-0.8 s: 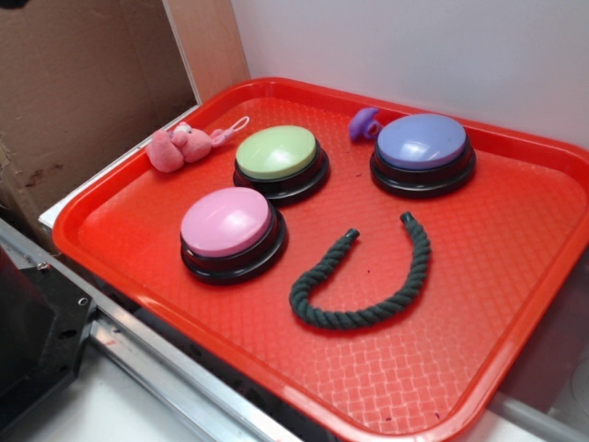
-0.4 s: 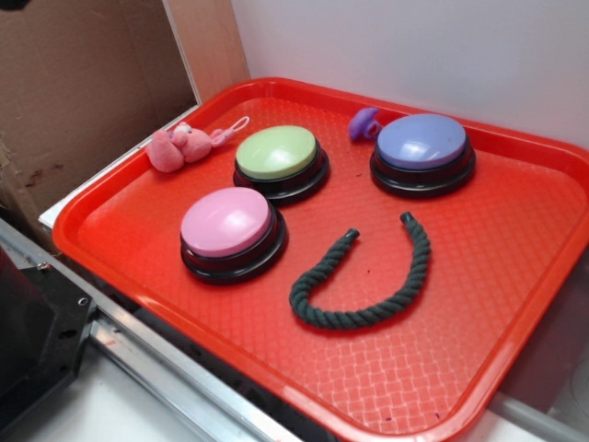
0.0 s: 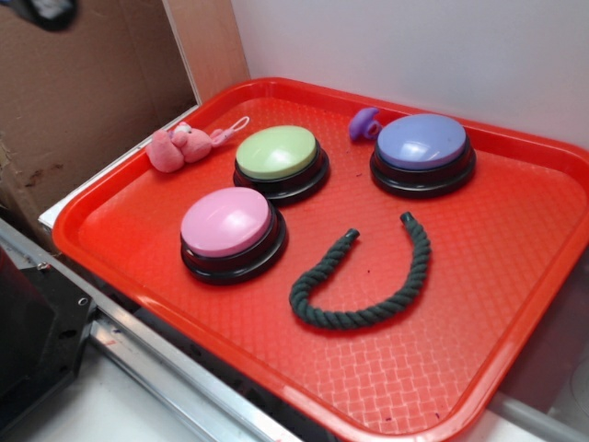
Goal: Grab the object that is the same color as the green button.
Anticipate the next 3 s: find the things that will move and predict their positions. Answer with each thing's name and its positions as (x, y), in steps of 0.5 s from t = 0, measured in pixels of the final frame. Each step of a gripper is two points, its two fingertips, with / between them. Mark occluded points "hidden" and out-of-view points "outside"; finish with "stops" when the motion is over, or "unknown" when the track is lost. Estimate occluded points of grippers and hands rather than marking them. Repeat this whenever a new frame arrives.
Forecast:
dark green rope: (363, 280) (363, 280) (363, 280) (363, 280) (364, 278) (366, 275) (346, 247)
robot's right gripper: (28, 3)/(69, 22) (228, 65)/(239, 112) (339, 168)/(338, 229) (393, 266)/(388, 334) (391, 294)/(396, 357) (394, 313)/(398, 341) (367, 284)/(372, 302)

